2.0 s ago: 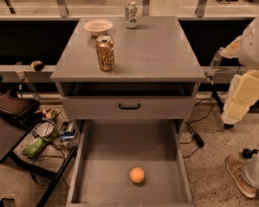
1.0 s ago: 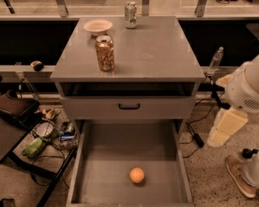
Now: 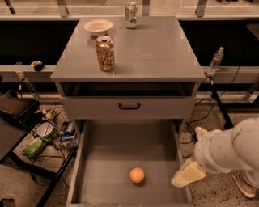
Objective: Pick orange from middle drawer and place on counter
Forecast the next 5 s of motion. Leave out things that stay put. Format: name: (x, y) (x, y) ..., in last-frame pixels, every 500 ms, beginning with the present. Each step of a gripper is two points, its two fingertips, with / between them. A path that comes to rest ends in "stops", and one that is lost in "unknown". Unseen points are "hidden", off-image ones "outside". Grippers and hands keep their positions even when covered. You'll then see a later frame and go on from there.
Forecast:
robot gripper: (174, 184)/(197, 129) (161, 183)/(186, 129) (149, 185)/(175, 131) (141, 193)/(161, 142) (135, 191)/(153, 145) (129, 184)/(148, 143) (123, 177)/(143, 141) (127, 180)/(145, 145) (130, 183)/(147, 149) (132, 187)/(147, 153) (132, 186)/(143, 160)

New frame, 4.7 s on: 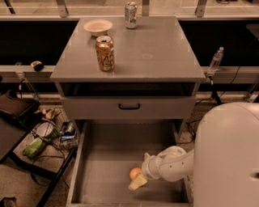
orange: (137, 175) (137, 175) (137, 175) (135, 173) (128, 164) (122, 147) (124, 119) hidden hidden hidden hidden
robot gripper: (131, 188)/(146, 154) (132, 185)/(141, 163) (132, 184)/(139, 166) (130, 182)/(138, 164) (123, 174)/(129, 155) (117, 158)/(121, 138) (117, 129)/(122, 110) (143, 118)/(149, 100) (156, 113)/(160, 94) (160, 104)/(165, 84) (161, 89)/(167, 68)

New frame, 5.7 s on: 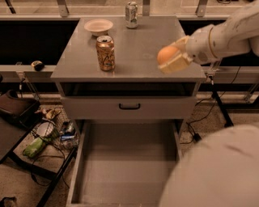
orange: (169, 57) (168, 32) (164, 31) (159, 35) (154, 40) (154, 40) (158, 40) (159, 39) (160, 38) (160, 38) (156, 39)
robot gripper: (161, 69)/(169, 46) (159, 44)/(168, 23) (155, 41)/(164, 24) (151, 43)/(160, 30) (147, 49)/(156, 34) (147, 49)/(156, 34) (151, 49)/(160, 34) (152, 48)/(161, 33) (152, 48)/(163, 31) (150, 50)/(170, 24) (150, 52)/(171, 19)

